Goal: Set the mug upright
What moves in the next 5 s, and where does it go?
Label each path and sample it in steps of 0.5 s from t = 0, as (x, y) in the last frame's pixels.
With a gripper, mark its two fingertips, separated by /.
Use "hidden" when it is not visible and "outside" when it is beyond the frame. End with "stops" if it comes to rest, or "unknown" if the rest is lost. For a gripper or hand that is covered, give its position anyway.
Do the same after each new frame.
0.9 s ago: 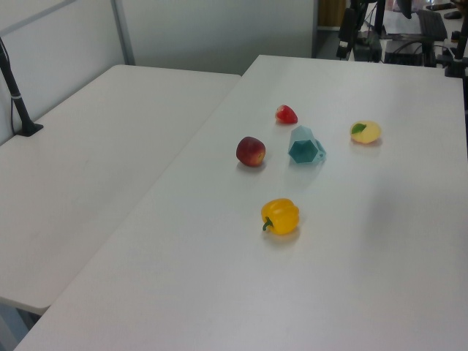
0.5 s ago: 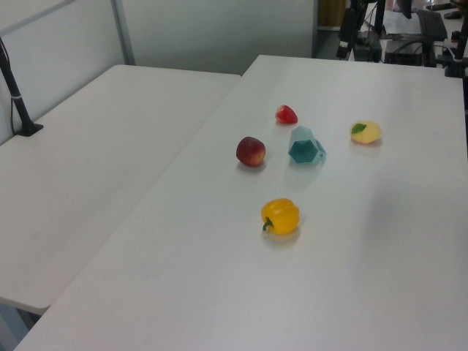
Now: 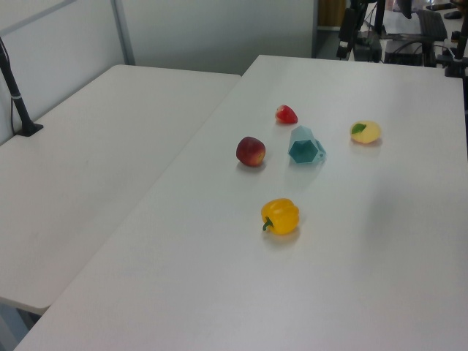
light blue hexagonal mug: (306, 146) (306, 146) (306, 146) (306, 146) (306, 146) (306, 146) (306, 146) (306, 146) (305, 145) (306, 141) (311, 136)
gripper: (348, 47)/(340, 57) (348, 47)/(340, 57) (348, 48)/(340, 58) (347, 53)/(339, 64) (333, 66)/(324, 83) (314, 85)/(306, 108) (305, 111)/(297, 138) (306, 124)/(301, 152) (310, 122)/(305, 151) (312, 124)/(310, 139) (309, 123)/(308, 126)

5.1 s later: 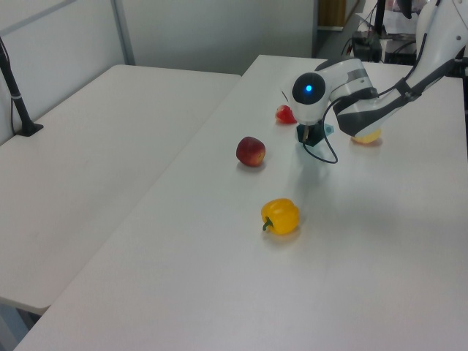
light blue hexagonal mug: (312, 135) (320, 127) (345, 122) (352, 139) (353, 153) (348, 156) (343, 156) (338, 156) stops
gripper: (309, 123)/(309, 126) (318, 120)/(318, 123) (345, 118)/(344, 121) (358, 144)/(358, 146) (350, 152)/(349, 153) (348, 157)/(347, 159) (343, 157)/(342, 158) (343, 150)/(337, 157) (336, 97)/(324, 106) (359, 53)/(342, 59) (369, 37)/(357, 43)

